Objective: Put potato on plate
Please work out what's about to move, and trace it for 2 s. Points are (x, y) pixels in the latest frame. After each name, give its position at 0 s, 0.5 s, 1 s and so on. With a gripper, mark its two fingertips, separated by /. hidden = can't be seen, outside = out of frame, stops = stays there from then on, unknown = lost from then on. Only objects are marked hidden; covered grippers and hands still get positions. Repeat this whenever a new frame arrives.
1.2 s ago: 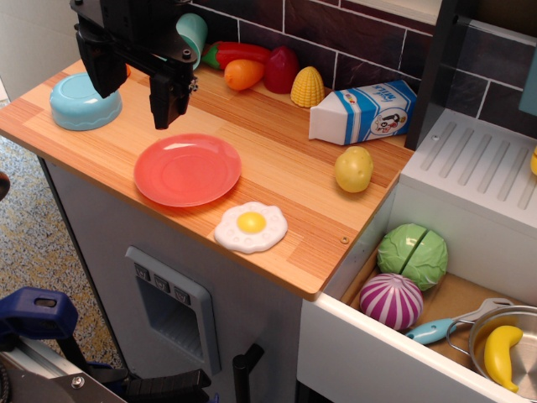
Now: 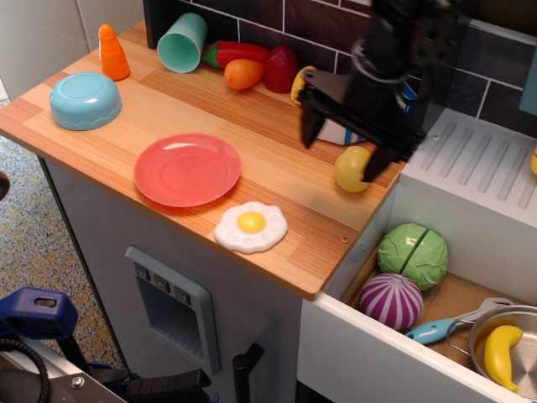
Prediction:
yellow toy potato: (353, 170) (352, 169) (350, 168) (316, 154) (258, 130)
black robot gripper: (307, 147)/(367, 181) (313, 155)/(369, 182) (319, 163)/(371, 183) (290, 152)/(336, 171) (237, 128)/(276, 149)

